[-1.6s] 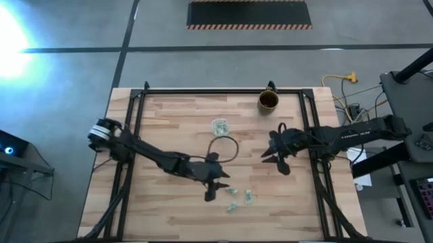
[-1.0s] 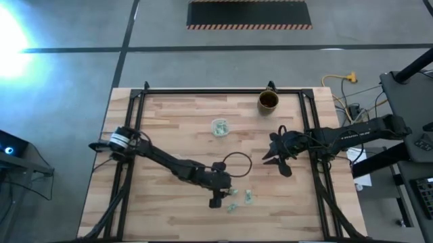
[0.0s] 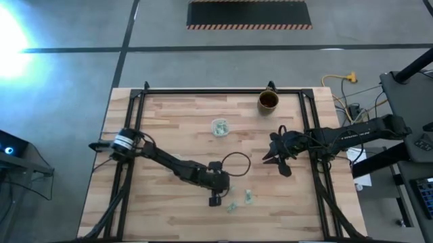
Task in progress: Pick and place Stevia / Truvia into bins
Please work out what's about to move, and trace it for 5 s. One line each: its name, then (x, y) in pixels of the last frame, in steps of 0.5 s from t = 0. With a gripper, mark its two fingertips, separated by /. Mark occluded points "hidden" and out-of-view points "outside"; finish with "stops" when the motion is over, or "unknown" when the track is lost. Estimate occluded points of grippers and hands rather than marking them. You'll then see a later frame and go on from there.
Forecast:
robot's left gripper: (227, 188)/(227, 188) (216, 170)/(216, 170) (186, 162)/(186, 162) (175, 161)/(175, 161) (172, 163)/(173, 164) (174, 163)/(177, 168) (182, 163)/(184, 169) (178, 170)/(180, 177) stops
robot's right gripper: (263, 163)/(263, 161) (262, 163)/(262, 160) (262, 162)/(261, 160) (262, 162)/(261, 160) (261, 161)/(260, 159) (263, 167)/(262, 165) (259, 185)/(257, 182) (245, 192)/(242, 186) (247, 195)/(245, 190) (247, 193)/(245, 188) (249, 196)/(246, 191)

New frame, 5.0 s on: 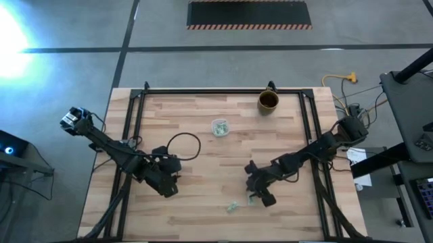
green sweetener packet: (250, 198) (250, 198) (250, 197) (243, 194) (231, 172) (224, 137) (223, 127) (220, 124) (220, 127) stops
robot's left gripper: (179, 169)/(181, 176) (179, 169)/(181, 175) (179, 169)/(181, 175) (179, 169)/(181, 175) (181, 169)/(183, 176) (184, 169)/(186, 176) (188, 166)/(190, 172) stops
robot's right gripper: (249, 196)/(246, 191) (252, 201)/(249, 196) (249, 196)/(248, 194) (242, 194)/(242, 194) (230, 176)/(230, 176) (224, 137)/(224, 137) (226, 122)/(226, 122) (220, 122)/(220, 122) (217, 125)/(217, 125) (218, 128)/(219, 128) (217, 129)/(218, 123)

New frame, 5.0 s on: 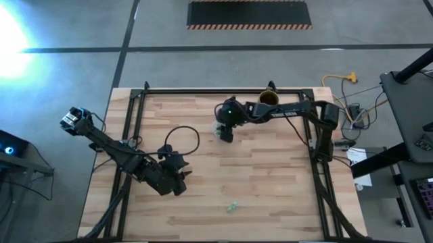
robot's left gripper: (189, 164)/(191, 171) (189, 164)/(192, 171) (190, 165)/(192, 172) (183, 161)/(185, 168) (181, 159)/(182, 166) (180, 161)/(181, 168) (179, 163)/(181, 170) (180, 163)/(182, 170) (183, 163)/(185, 170) (183, 160)/(186, 166) (183, 157)/(186, 163)
robot's right gripper: (217, 129)/(218, 123) (221, 128)/(221, 123) (235, 168)/(233, 164) (237, 200)/(233, 195) (231, 212)/(228, 207) (231, 210)/(228, 205) (231, 200)/(230, 198) (228, 178)/(228, 178) (226, 138)/(226, 138) (227, 122)/(227, 122) (224, 123)/(224, 122)

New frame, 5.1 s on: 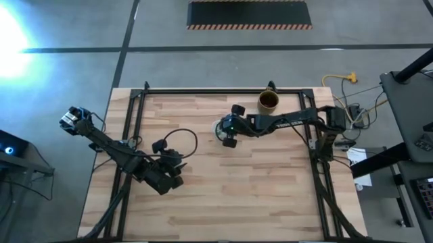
robot's left gripper: (183, 156)/(186, 162) (184, 156)/(187, 162) (195, 149)/(197, 156) (201, 143)/(202, 151) (176, 135)/(176, 141) (174, 135)/(174, 141) (162, 134)/(162, 142) (156, 143)/(154, 151) (154, 144)/(152, 151) (158, 146)/(156, 153) (164, 144)/(162, 151)
robot's right gripper: (224, 125)/(224, 123) (223, 125)/(223, 122) (239, 124)/(239, 122) (256, 137)/(256, 135) (270, 137)/(270, 135) (277, 136)/(277, 134) (279, 135)/(279, 133) stops

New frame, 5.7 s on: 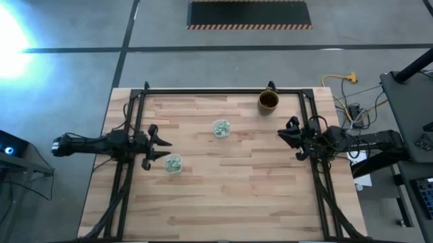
robot's right gripper: (278, 133)/(278, 131) (276, 142)/(275, 139) (270, 151)/(270, 148) (269, 148)/(268, 146) (268, 150)/(268, 148) (268, 150)/(268, 148) (272, 148)/(272, 146) stops

